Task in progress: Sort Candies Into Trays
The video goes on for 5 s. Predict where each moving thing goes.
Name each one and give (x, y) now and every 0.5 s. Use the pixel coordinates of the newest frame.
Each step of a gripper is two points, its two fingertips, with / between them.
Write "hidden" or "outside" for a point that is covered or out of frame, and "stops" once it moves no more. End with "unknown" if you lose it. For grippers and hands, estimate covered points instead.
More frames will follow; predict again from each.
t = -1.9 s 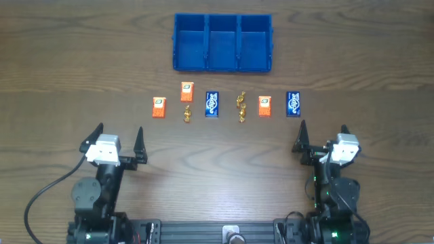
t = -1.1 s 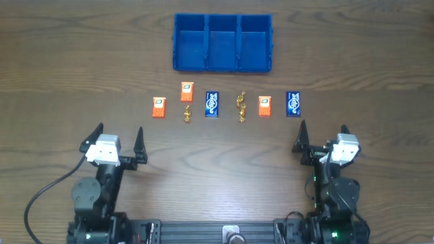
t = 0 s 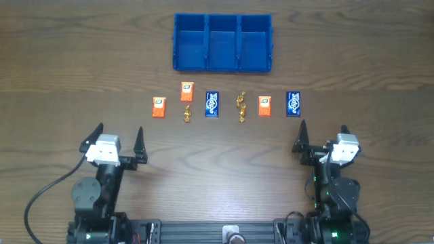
robot's left gripper: (104, 123)/(141, 128) (104, 123)/(141, 128) (105, 123)/(141, 128) (107, 122)/(143, 127) (115, 66)/(151, 70) (143, 93)/(172, 96) (147, 105)/(175, 109) (145, 106)/(171, 108) (153, 105)/(164, 106) (157, 96)/(165, 96) (181, 10)/(191, 11)

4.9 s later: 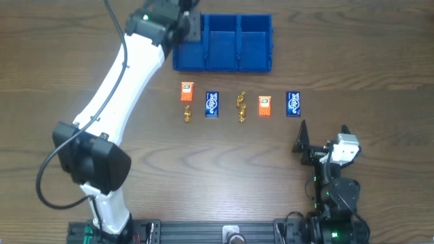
robot's left gripper: (180, 19)/(191, 19) (183, 31)/(192, 31) (173, 31)/(203, 32) (171, 53)/(205, 53) (173, 85)/(202, 87) (173, 91)/(200, 92) (179, 92)/(195, 92) (184, 91)/(193, 91) (178, 15)/(190, 15) (182, 34)/(192, 34) (174, 33)/(202, 34)

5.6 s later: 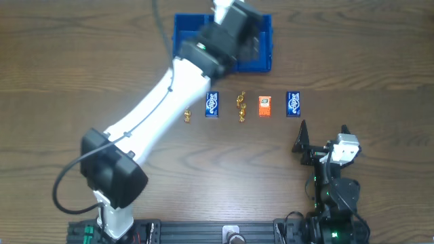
orange Tic Tac box: (264, 106) (264, 106) hidden hidden hidden hidden hidden hidden hidden hidden (197, 52)
robot's left gripper: (221, 37)/(253, 39) (252, 91)/(278, 92) (254, 105)/(278, 106) (257, 106)/(272, 107) (258, 106)/(272, 108) (260, 105)/(270, 106) (258, 81)/(268, 83) (179, 8)/(191, 7) (183, 35)/(193, 35) (181, 38)/(195, 38) (172, 31)/(201, 30)

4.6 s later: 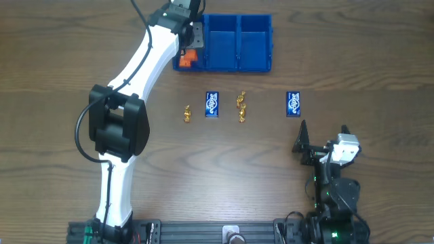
robot's left gripper: (177, 38)/(199, 38) (168, 21)/(200, 19) (115, 17)/(157, 14) (66, 96)/(108, 90) (94, 118)/(132, 120) (106, 122)/(143, 129) stops
robot's right gripper: (308, 119)/(344, 124) (308, 119)/(344, 124) (308, 119)/(344, 124) (308, 119)/(344, 124) (308, 119)/(344, 124) (308, 119)/(344, 124) (308, 119)/(344, 124) (307, 119)/(343, 123) (305, 76)/(346, 77) (282, 89)/(313, 88) (279, 97)/(309, 97)

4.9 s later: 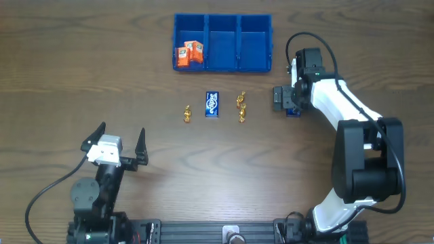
blue Eclipse mint tin: (293, 104) (292, 104) (284, 78) (271, 35) hidden hidden hidden hidden hidden (227, 54) (227, 54)
robot's right gripper: (279, 97)/(309, 97) (280, 100)/(305, 100) (288, 100)/(298, 100) (281, 52)/(292, 52) (228, 5)/(240, 3) (221, 29)/(231, 28) (220, 35)/(230, 35) (205, 31)/(236, 32) (200, 65)/(232, 64) (189, 94)/(217, 92) (196, 100)/(220, 100)

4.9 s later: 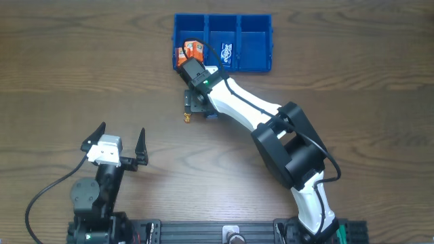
blue Eclipse mint tin: (212, 104) (211, 106) hidden hidden hidden hidden hidden (216, 54) stops
robot's right gripper: (194, 101)/(221, 100) (203, 100)/(217, 100) (206, 99)/(215, 99) (212, 11)/(224, 11) (219, 28)/(229, 27) (221, 32)/(230, 32) (209, 30)/(240, 31) (182, 73)/(215, 68) (176, 109)/(206, 101) (171, 114)/(196, 107) (174, 111)/(196, 108)

